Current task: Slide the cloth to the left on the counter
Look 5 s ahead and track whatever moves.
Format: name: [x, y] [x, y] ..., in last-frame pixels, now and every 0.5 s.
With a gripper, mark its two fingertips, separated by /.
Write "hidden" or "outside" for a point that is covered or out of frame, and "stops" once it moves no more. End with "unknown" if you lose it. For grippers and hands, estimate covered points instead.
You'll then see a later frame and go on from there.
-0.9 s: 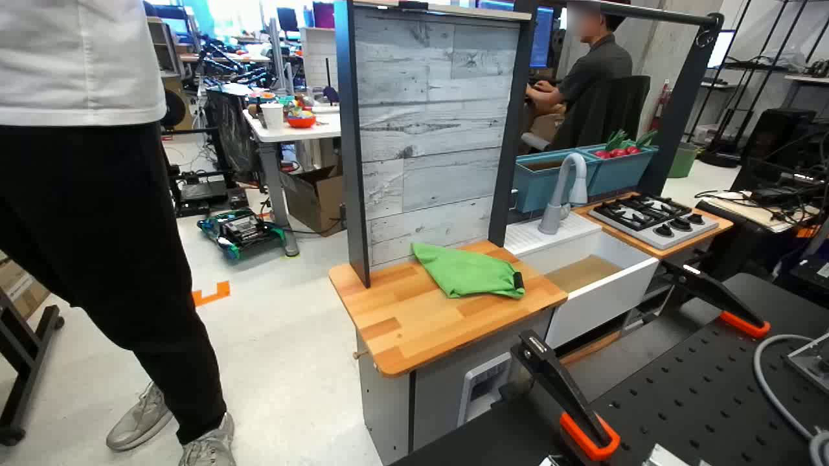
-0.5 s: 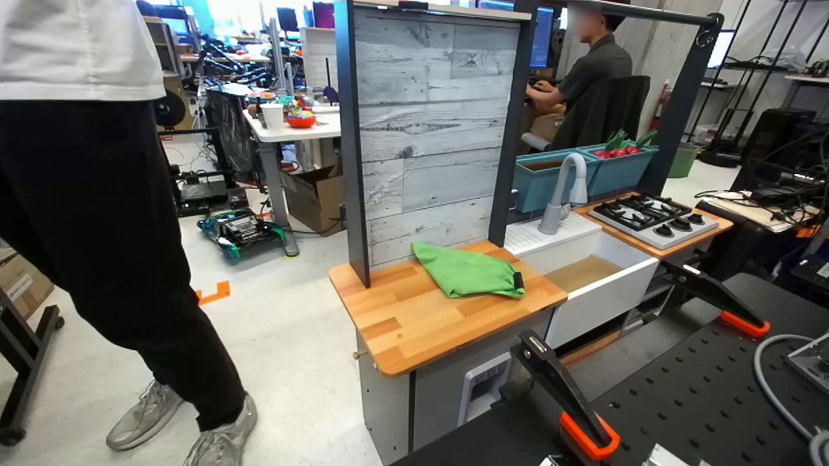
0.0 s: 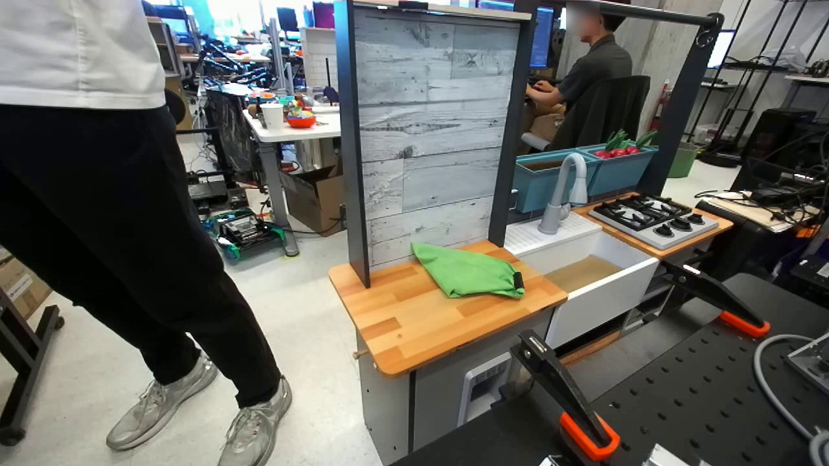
gripper: outside outside outside outside [584, 45]/[510, 35] [559, 140]/[500, 134] [537, 198]/[485, 194] [532, 205]/[480, 200] [532, 214]/[482, 210] [519, 241]/[473, 238] [507, 262]/[464, 259]

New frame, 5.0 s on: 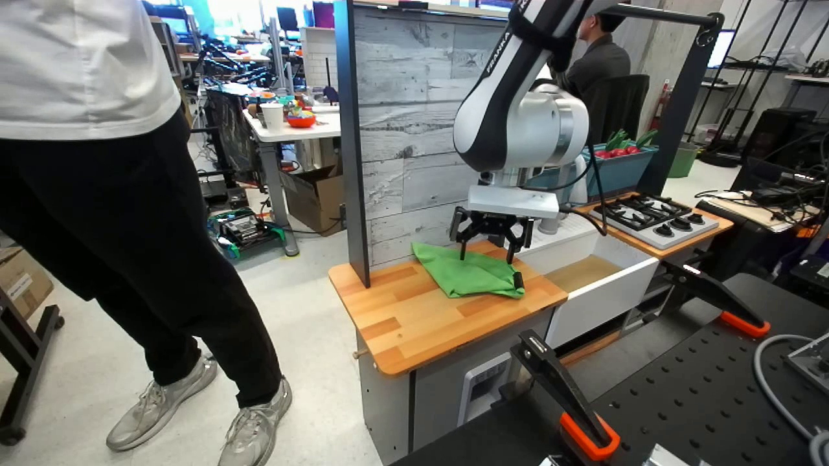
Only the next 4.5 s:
green cloth: [469, 272] [469, 272] [462, 274] [445, 282] [424, 293] [409, 301] stops
gripper: [507, 262]/[464, 259] [500, 270]/[459, 267] [489, 278]/[448, 277] [472, 286]/[431, 289] [450, 298]/[408, 305] [430, 303]/[387, 315] [426, 304]/[383, 317] [424, 298]/[380, 309] [424, 265]/[378, 271] [435, 244]/[387, 247]

